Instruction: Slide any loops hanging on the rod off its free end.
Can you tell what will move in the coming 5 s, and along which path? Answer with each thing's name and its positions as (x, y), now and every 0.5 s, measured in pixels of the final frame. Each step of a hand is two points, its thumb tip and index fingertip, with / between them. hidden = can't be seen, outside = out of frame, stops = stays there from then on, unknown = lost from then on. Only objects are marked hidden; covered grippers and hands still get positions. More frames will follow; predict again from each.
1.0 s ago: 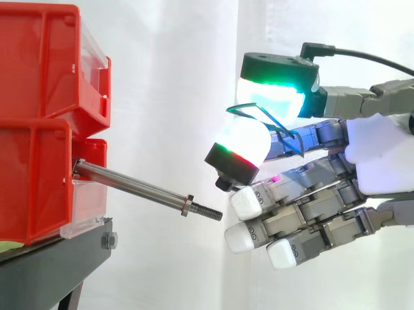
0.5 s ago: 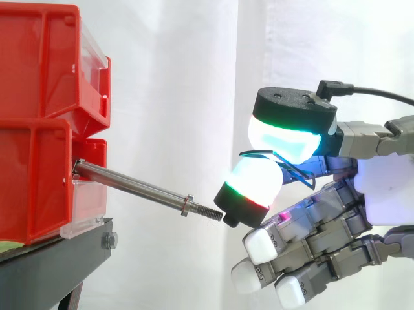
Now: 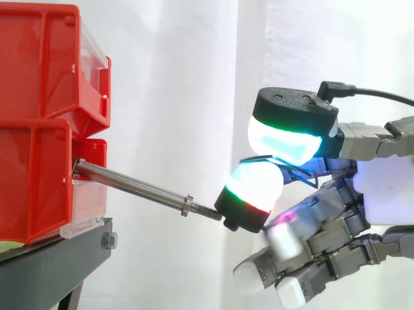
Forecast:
thin black square loop: (281, 170) (283, 171) (278, 169) (266, 176) (260, 180) (270, 180) (277, 169) (280, 166) stops
five-fingered robot hand: (269, 149)/(258, 172) (269, 150)/(259, 174) (267, 147)/(255, 169) (270, 153)/(250, 168) (271, 156)/(247, 169) (270, 158)/(257, 174) (270, 159)/(262, 178) stops

